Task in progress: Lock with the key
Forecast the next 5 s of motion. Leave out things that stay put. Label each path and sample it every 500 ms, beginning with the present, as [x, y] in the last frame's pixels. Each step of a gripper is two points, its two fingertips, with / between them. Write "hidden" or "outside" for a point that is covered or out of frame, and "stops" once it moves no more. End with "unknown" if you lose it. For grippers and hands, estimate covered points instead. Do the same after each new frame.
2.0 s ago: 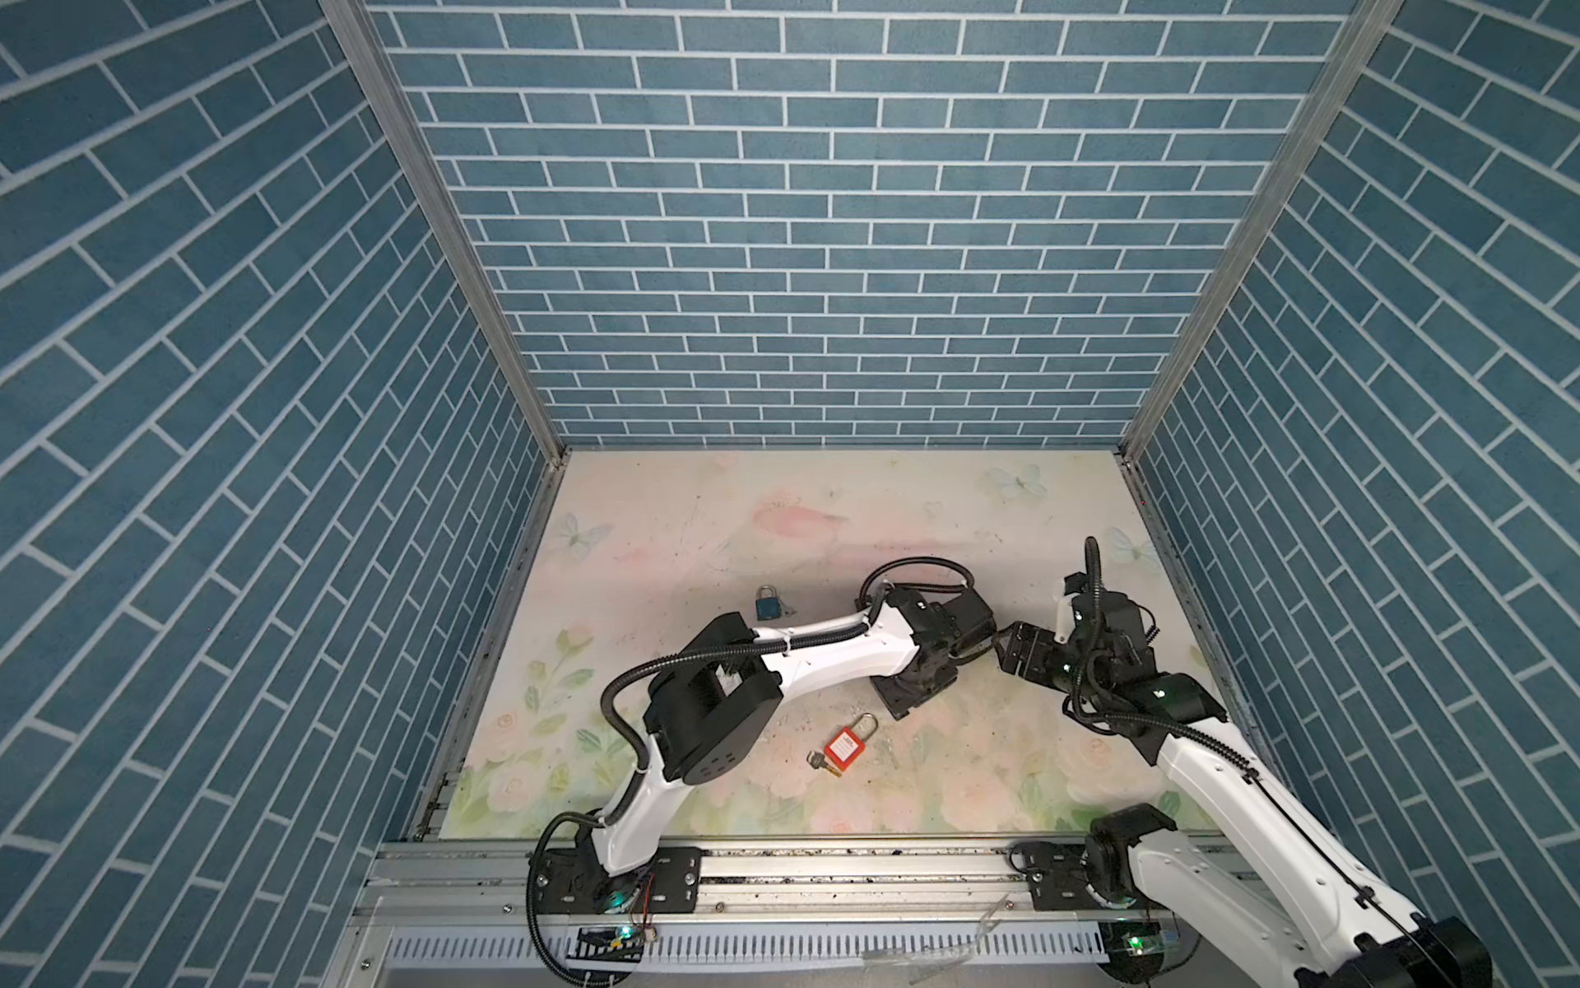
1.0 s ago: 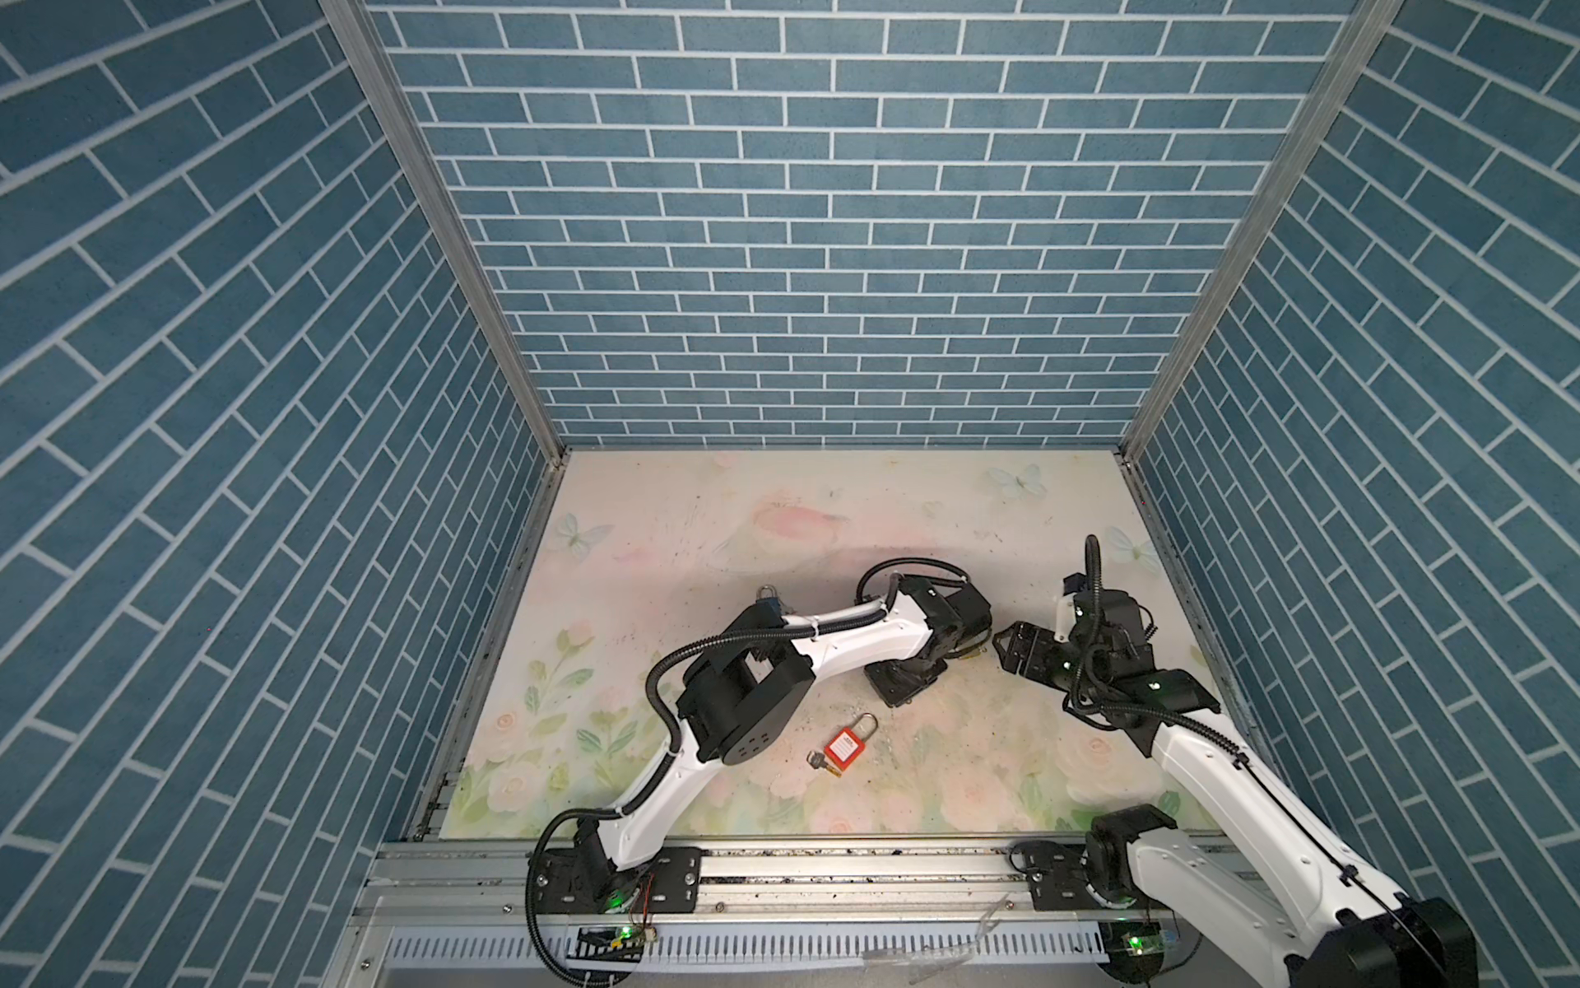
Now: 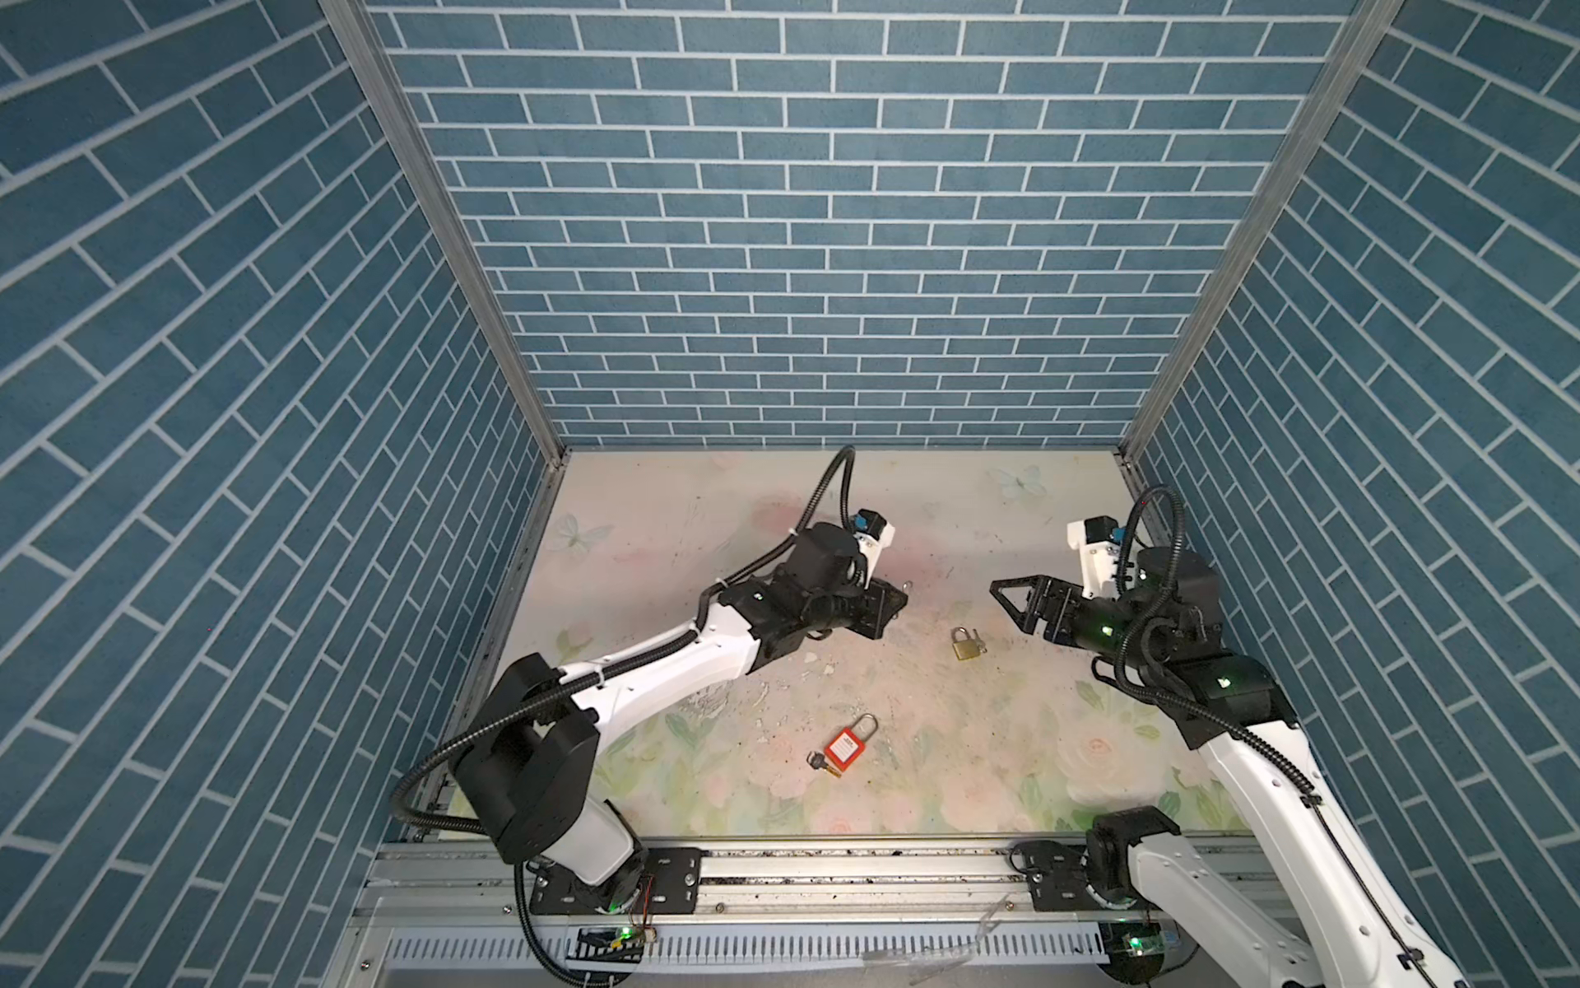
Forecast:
robot's left gripper: [896, 597]/[906, 601] [907, 623]/[912, 636] [891, 601]/[897, 614] [892, 615]/[896, 629] [895, 616]/[899, 630] [896, 619]/[900, 633] [900, 620]/[904, 634] [903, 615]/[906, 629] [899, 611]/[903, 625] stops
robot's right gripper: [995, 585]/[1029, 594] [939, 624]/[963, 625] [936, 617]/[955, 629] [914, 614]/[926, 625] [905, 614]/[912, 620] [907, 615]/[908, 615] [907, 615]/[907, 615] [907, 612]/[907, 612] [902, 611]/[903, 611] [897, 610]/[897, 610] [890, 606]/[891, 606]

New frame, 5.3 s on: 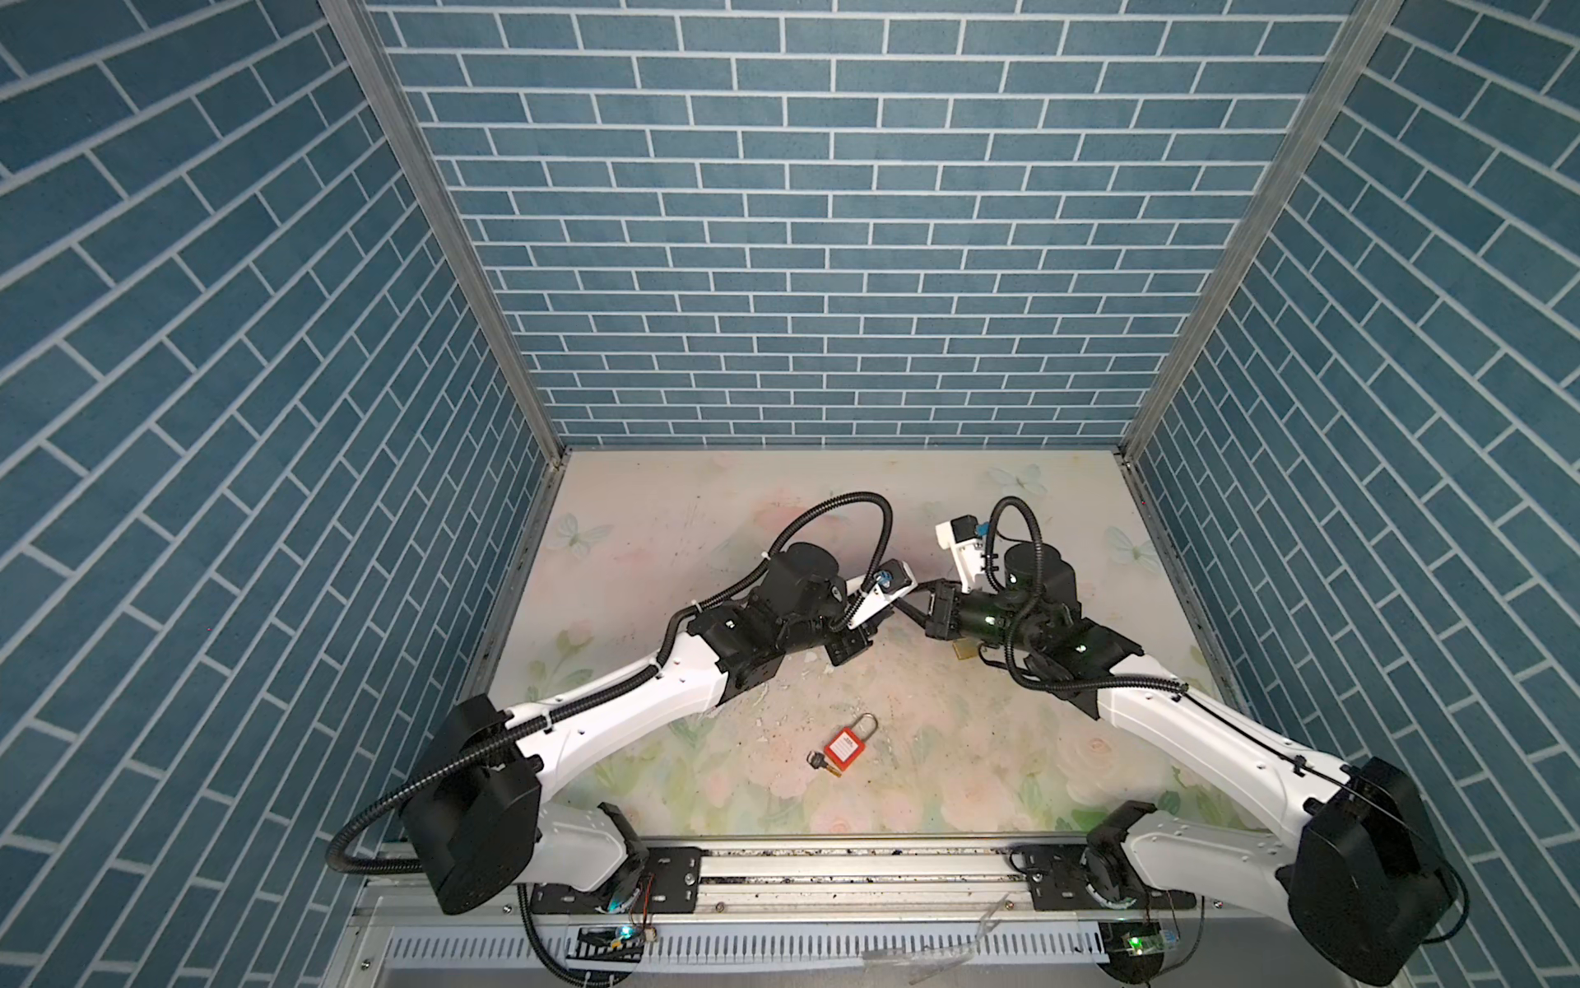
robot's left gripper: [888, 598]/[893, 610] [884, 594]/[891, 605] [885, 600]/[892, 612] [882, 641]/[890, 653] [841, 578]/[851, 577] [824, 598]/[830, 590] [823, 602]/[829, 594] [824, 604]/[830, 595] [769, 578]/[774, 568] [753, 645]/[761, 636] [751, 705]/[760, 696]
robot's right gripper: [888, 602]/[888, 602] [883, 598]/[884, 598] [888, 593]/[889, 593] [934, 536]/[950, 535] [915, 640]/[929, 634] [857, 623]/[871, 615] [837, 616]/[847, 611] [833, 617]/[834, 617] [842, 639]/[843, 638] [852, 657]/[853, 657] [845, 672]/[846, 671]

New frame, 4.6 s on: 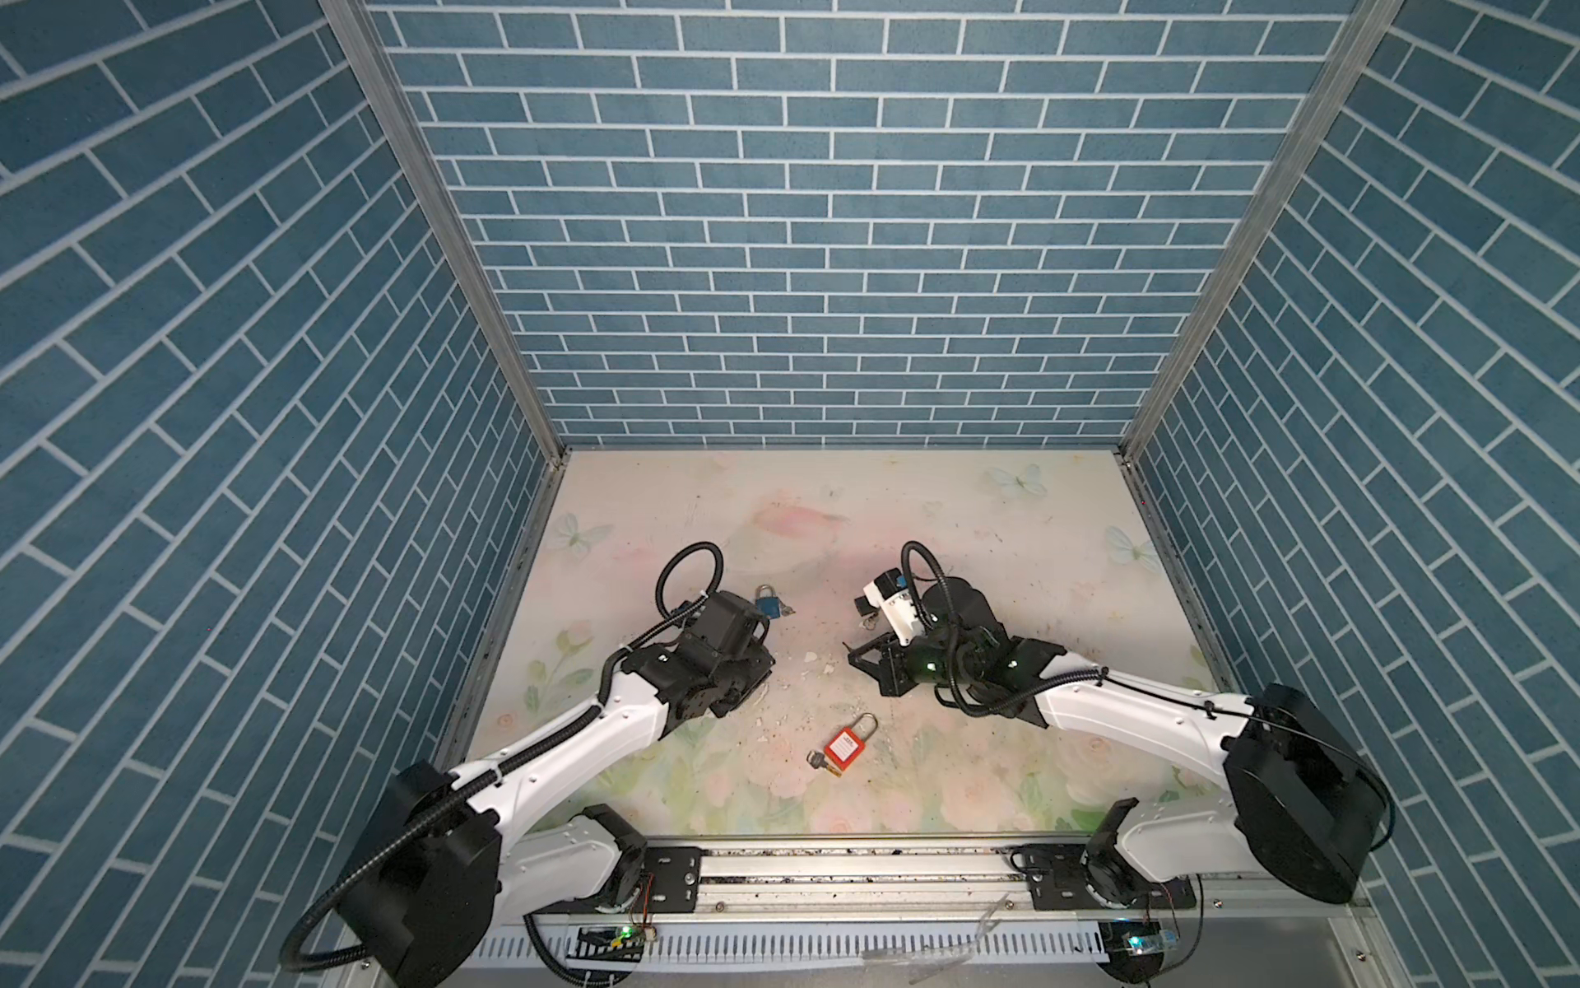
robot's left gripper: [755, 672]/[764, 663] [744, 707]/[754, 698] [754, 689]/[764, 681] [809, 665]/[819, 660] [812, 671]/[829, 663] [794, 622]/[814, 612] [692, 585]/[728, 571] [678, 584]/[718, 571] [617, 559]/[674, 538] [557, 614]/[610, 587] [603, 588]/[656, 578]
robot's right gripper: [850, 659]/[850, 659] [843, 672]/[844, 672] [839, 674]/[840, 673] [858, 675]/[859, 675] [859, 677]/[860, 677] [853, 676]/[854, 676] [834, 666]/[835, 666] [829, 664]/[838, 664] [852, 590]/[873, 588] [1095, 545]/[1164, 568] [1078, 599]/[1140, 619]

